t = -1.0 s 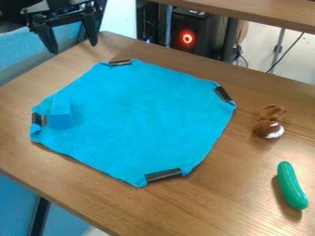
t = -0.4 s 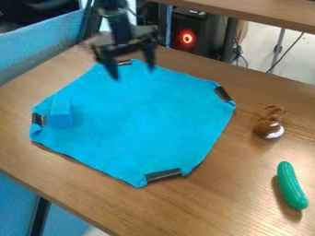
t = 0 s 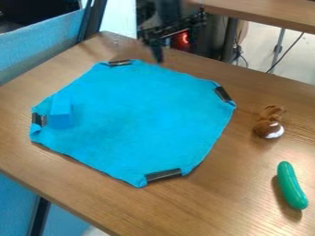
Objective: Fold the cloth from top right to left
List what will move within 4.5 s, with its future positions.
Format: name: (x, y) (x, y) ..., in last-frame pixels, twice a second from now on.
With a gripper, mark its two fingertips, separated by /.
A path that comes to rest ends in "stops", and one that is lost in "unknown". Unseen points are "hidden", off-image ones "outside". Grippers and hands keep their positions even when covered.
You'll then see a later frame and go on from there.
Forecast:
blue cloth with black clips: (133, 121) (133, 121) (133, 121) (133, 121) (131, 121) (127, 121) (122, 118) (112, 122) (98, 121) (78, 127)
black robot gripper: (160, 63)/(194, 53) (187, 65)/(219, 56) (201, 80)/(232, 73) (205, 89)/(234, 82) (201, 99)/(222, 93) (191, 91)/(199, 87) (168, 57)/(176, 53) (112, 84)/(122, 81) (67, 88)/(76, 87) (24, 100)/(33, 102)

